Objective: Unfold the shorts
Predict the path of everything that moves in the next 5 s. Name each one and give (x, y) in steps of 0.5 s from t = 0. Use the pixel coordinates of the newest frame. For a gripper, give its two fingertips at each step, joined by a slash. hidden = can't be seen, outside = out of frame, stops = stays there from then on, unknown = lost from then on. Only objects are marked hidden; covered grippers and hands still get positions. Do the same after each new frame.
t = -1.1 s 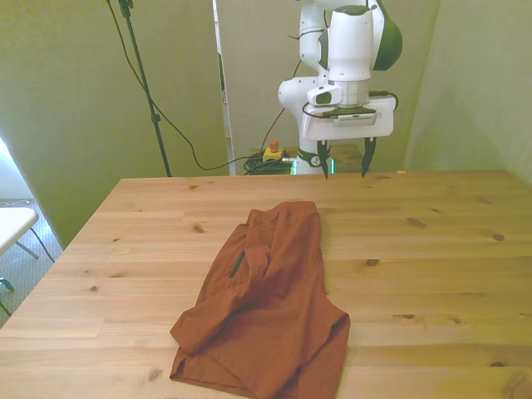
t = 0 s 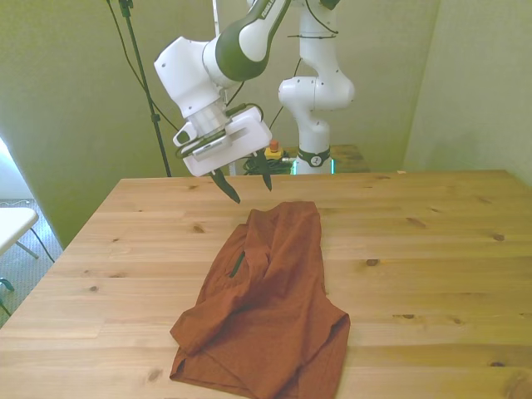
rust-orange shorts: (269, 308) (269, 308) (269, 308) (269, 308) (269, 308) (271, 304) (278, 301) (287, 298) stops
gripper: (240, 198)/(270, 186) (245, 217)/(272, 204) (253, 221)/(279, 205) (258, 218)/(276, 206) (262, 214)/(268, 210) (275, 185)/(275, 185) (350, 174)/(350, 174) (366, 189)/(368, 187) (371, 180)/(390, 167) (248, 225)/(284, 220) (226, 245)/(256, 254)

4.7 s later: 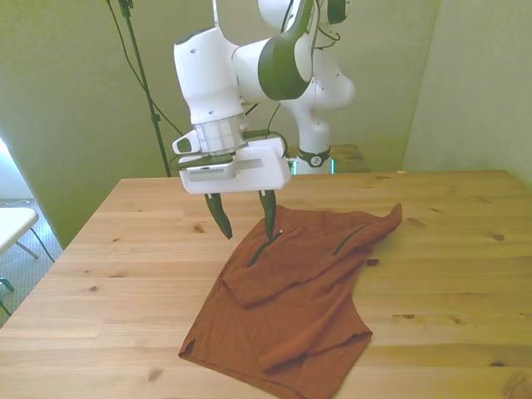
rust-orange shorts: (288, 298) (288, 298) (288, 298) (288, 298) (288, 298) (289, 298) (295, 299) (309, 301) (323, 305) (332, 308) (332, 308)
gripper: (232, 236)/(268, 238) (217, 248)/(244, 259) (216, 274)/(242, 287) (232, 287)/(261, 300) (237, 289)/(254, 297) (243, 288)/(249, 290) (308, 277)/(308, 277) (413, 284)/(413, 284) (493, 300)/(493, 300) (500, 284)/(520, 282) (386, 227)/(423, 224)

